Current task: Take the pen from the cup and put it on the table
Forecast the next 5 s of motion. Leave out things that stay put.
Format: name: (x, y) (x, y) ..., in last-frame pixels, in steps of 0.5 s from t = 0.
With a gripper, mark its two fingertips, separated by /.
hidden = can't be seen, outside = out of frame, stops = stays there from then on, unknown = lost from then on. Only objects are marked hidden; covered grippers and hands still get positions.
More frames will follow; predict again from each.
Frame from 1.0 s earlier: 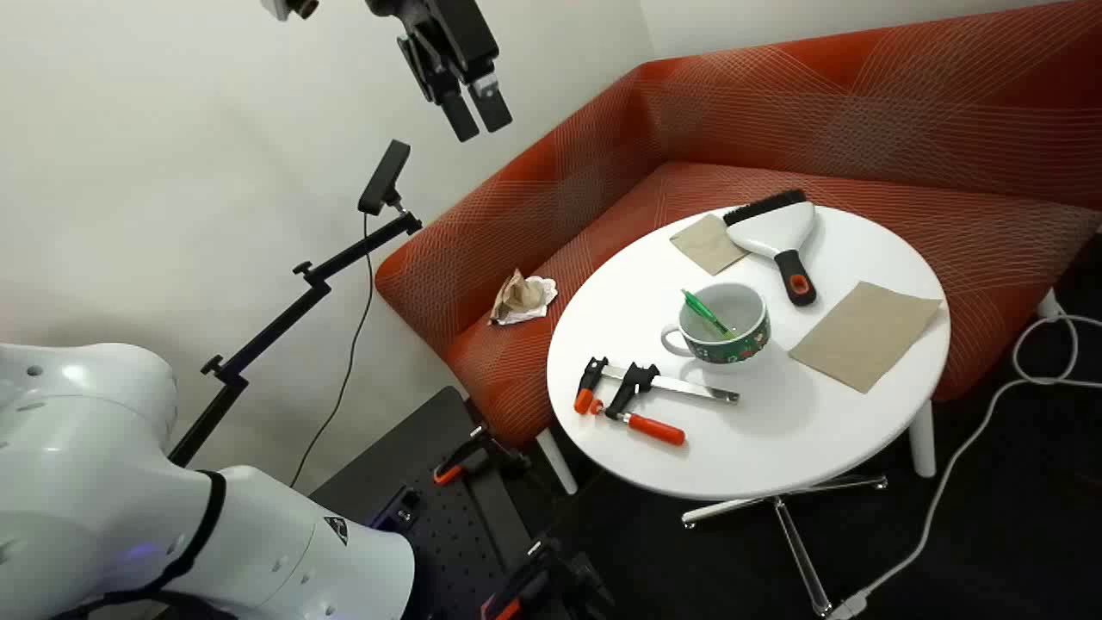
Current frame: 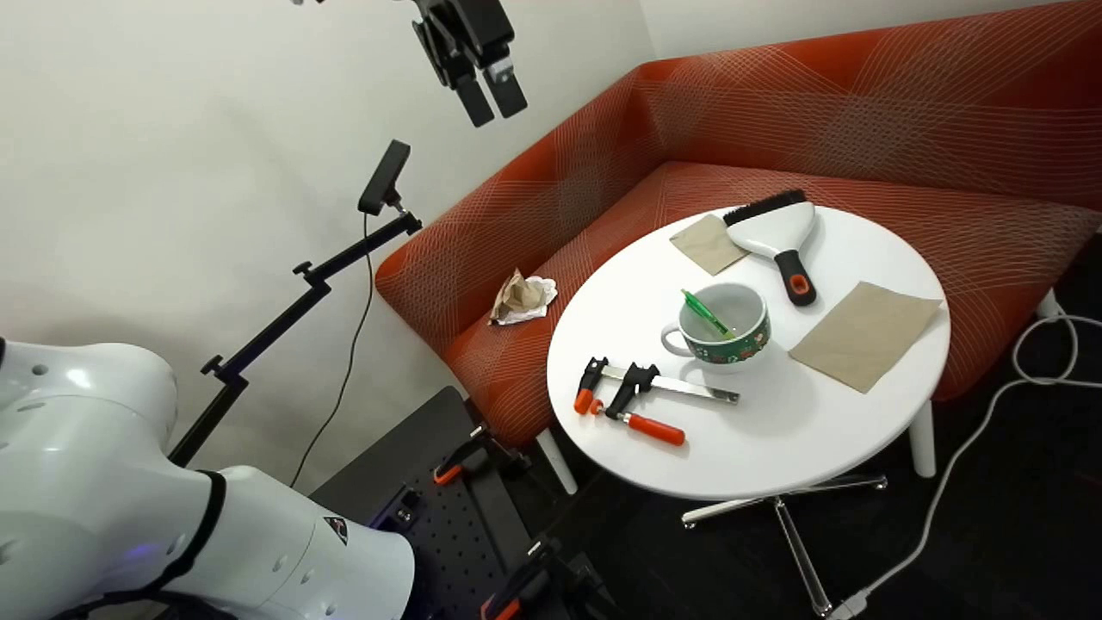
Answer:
gripper: (518, 112)/(487, 122) (585, 134)/(560, 125) (649, 182)/(634, 151) (687, 224)/(680, 185) (686, 229)/(681, 189) (679, 272)/(684, 228) (688, 301)/(701, 255) (702, 318)/(717, 283) (706, 326)/(713, 310) (709, 329)/(718, 310) (712, 331)/(718, 320)

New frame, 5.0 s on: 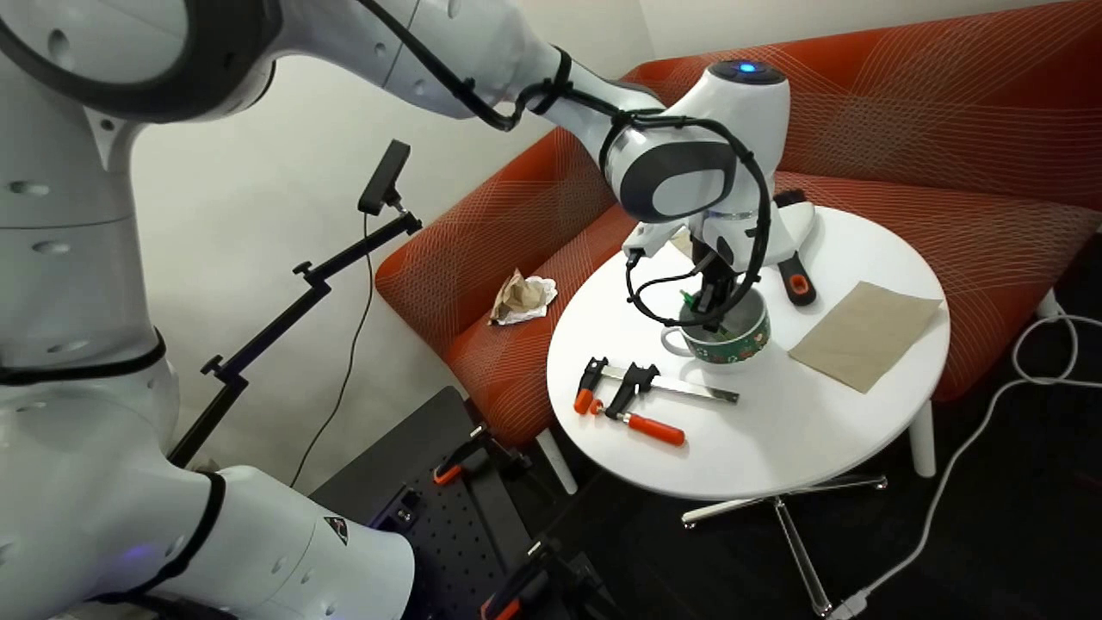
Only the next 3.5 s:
green pen: (706, 315) (683, 286) (660, 258) (640, 232) (659, 243) (679, 258) (690, 272) (694, 279)
gripper: (712, 331)/(718, 320) (720, 318)/(723, 313) (690, 268)/(692, 263) (641, 236)/(642, 232) (654, 245)/(653, 241) (685, 262)/(684, 259) (693, 273)/(691, 257) (693, 271)/(689, 240)

